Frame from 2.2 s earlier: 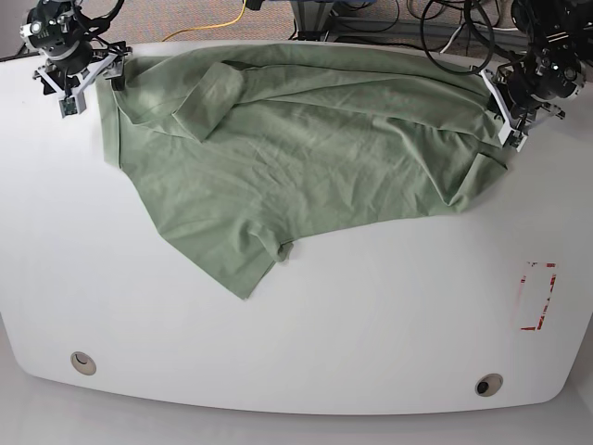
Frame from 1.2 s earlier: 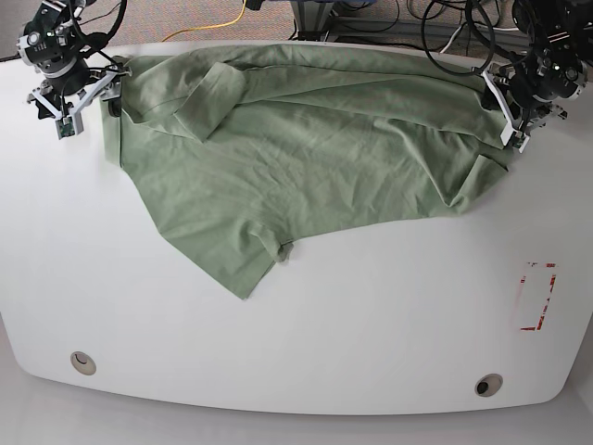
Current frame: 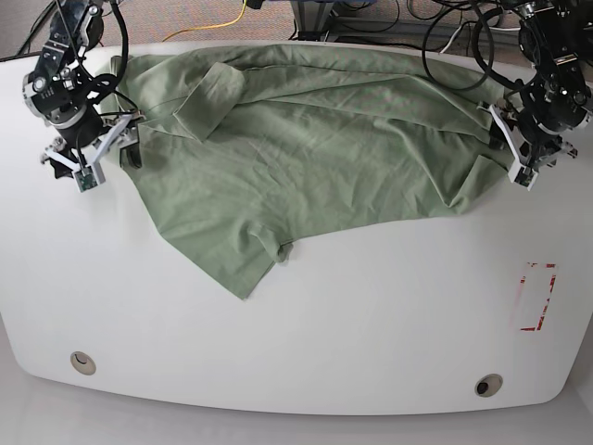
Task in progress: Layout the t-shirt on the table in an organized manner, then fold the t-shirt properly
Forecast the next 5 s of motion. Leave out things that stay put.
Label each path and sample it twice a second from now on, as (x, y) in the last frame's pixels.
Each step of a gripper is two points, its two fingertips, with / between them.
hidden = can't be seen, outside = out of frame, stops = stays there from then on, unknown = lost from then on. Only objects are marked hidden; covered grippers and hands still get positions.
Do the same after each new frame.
robot's left gripper: (514, 166)/(492, 156) (537, 213)/(515, 203) (544, 226)/(522, 216) (476, 209)/(455, 196) (466, 184)/(446, 172) (481, 196)/(462, 184) (507, 228)/(488, 218) (510, 249)/(489, 236) (481, 198)/(461, 185) (470, 175)/(451, 164) (479, 191)/(460, 180)
robot's right gripper: (134, 169)/(97, 182) (231, 186)/(196, 210) (299, 186)/(267, 215) (272, 176)/(241, 204) (252, 176)/(219, 201) stops

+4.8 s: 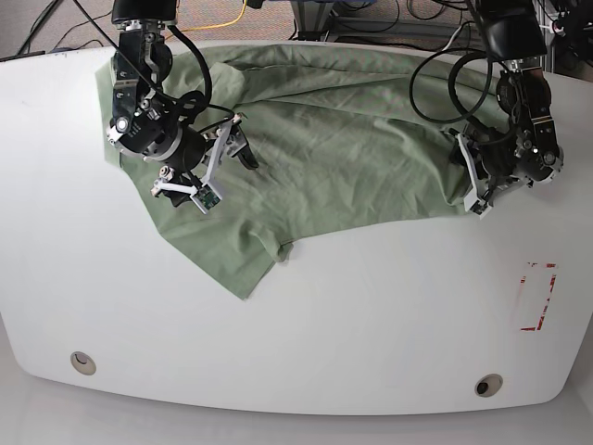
green t-shirt: (288, 144) (295, 152) (300, 159) stops
robot's left gripper: (470, 179)/(451, 167) (494, 205)/(475, 195) (509, 229)/(490, 220) (513, 244)/(494, 235) (513, 249)/(494, 239) (503, 243)/(483, 232) (491, 228)/(471, 218) (494, 220)/(473, 210) (497, 216)/(476, 206) stops

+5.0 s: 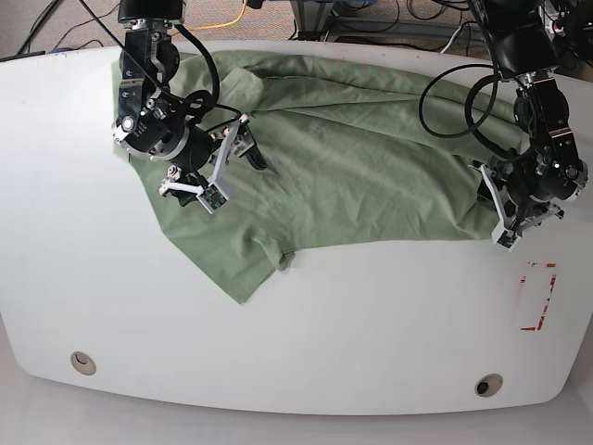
robot's left gripper: (500, 216)/(480, 206) (507, 244)/(486, 232) (497, 256)/(475, 244) (500, 247)/(479, 235) (502, 246)/(480, 234) (522, 249)/(499, 239) (530, 254)/(508, 244) (555, 254)/(534, 250) (558, 246)/(525, 241) (553, 242)/(517, 238) (530, 235)/(497, 235)
robot's right gripper: (261, 171)/(228, 196) (241, 189)/(206, 215) (189, 225)/(151, 243) (176, 249)/(142, 261) (179, 237)/(148, 245) (197, 233)/(166, 240) (181, 235)/(180, 235) (182, 233)/(181, 233) stops

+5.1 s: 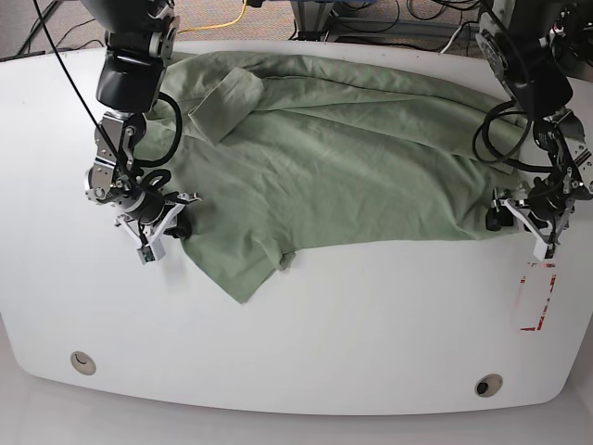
green t-shirt: (300, 159) (300, 159) (300, 159) (300, 159) (301, 159) (305, 161) (310, 154) (313, 144) (316, 136) (318, 130) (319, 130)
robot's left gripper: (524, 236)/(491, 234) (513, 236)/(481, 235) (500, 240)/(480, 240) (490, 238)/(488, 238) (499, 242)/(497, 242) (510, 250)/(509, 250) (519, 238)/(518, 238) (517, 214)/(516, 214) (508, 194)/(507, 194) (506, 186)/(506, 186) (510, 194)/(504, 191)
robot's right gripper: (187, 233)/(185, 234) (187, 233)/(186, 234) (187, 233)/(186, 234) (187, 233)/(186, 234) (179, 224)/(178, 225) (167, 233)/(166, 233) (150, 230)/(148, 231) (146, 187)/(145, 187) (147, 144)/(145, 144) (158, 131)/(133, 140) (163, 129)/(128, 142)

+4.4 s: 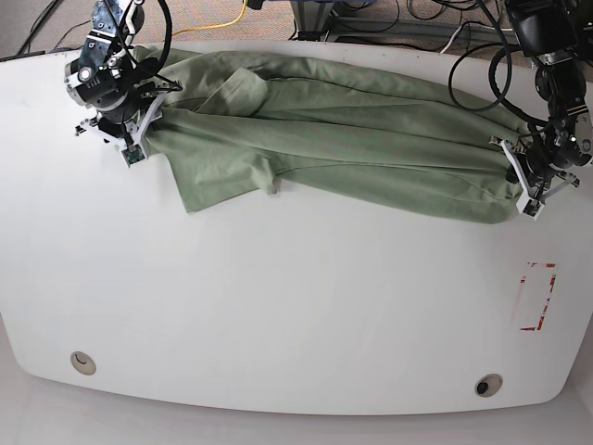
robot's left gripper: (508, 187)/(508, 187) (510, 193)/(504, 190) (510, 192)/(504, 189) (524, 195)/(509, 188) (531, 197)/(504, 185) (532, 222)/(500, 208) (541, 249)/(508, 237) (538, 242)/(506, 232) (537, 240)/(506, 230) (533, 237)/(503, 229) (526, 223)/(497, 216)
robot's right gripper: (154, 132)/(138, 138) (164, 129)/(129, 143) (164, 129)/(128, 142) (164, 134)/(128, 147) (163, 141)/(127, 154) (158, 177)/(121, 189) (178, 197)/(144, 206) (217, 186)/(185, 195) (221, 189)/(201, 196) (223, 190)/(221, 191) (223, 190)/(221, 191)

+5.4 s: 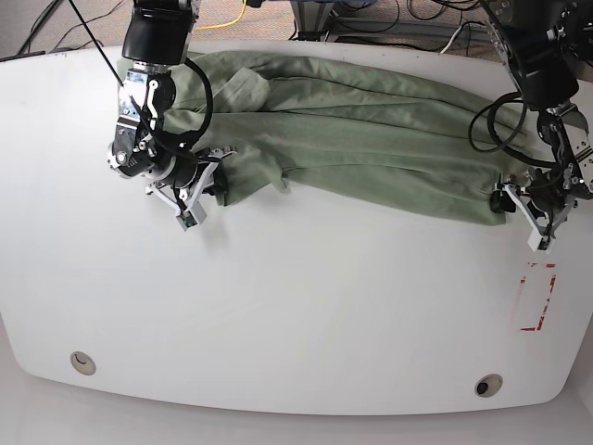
green t-shirt: (322, 130) (322, 130) (322, 130) (323, 130) (324, 128) (322, 119) (323, 117) stops
robot's left gripper: (522, 221)/(493, 216) (502, 219)/(474, 211) (489, 215)/(488, 214) (498, 224)/(498, 223) (508, 214)/(507, 214) (530, 182)/(529, 182) (536, 162)/(535, 162) (535, 160)/(535, 160) (535, 160)/(534, 160) stops
robot's right gripper: (223, 190)/(221, 191) (222, 190)/(220, 191) (221, 190)/(219, 191) (216, 192)/(214, 192) (206, 190)/(204, 191) (206, 159)/(204, 160) (206, 132)/(204, 133) (212, 112)/(203, 117) (208, 100)/(166, 119) (211, 139)/(173, 158) (233, 137)/(223, 143)

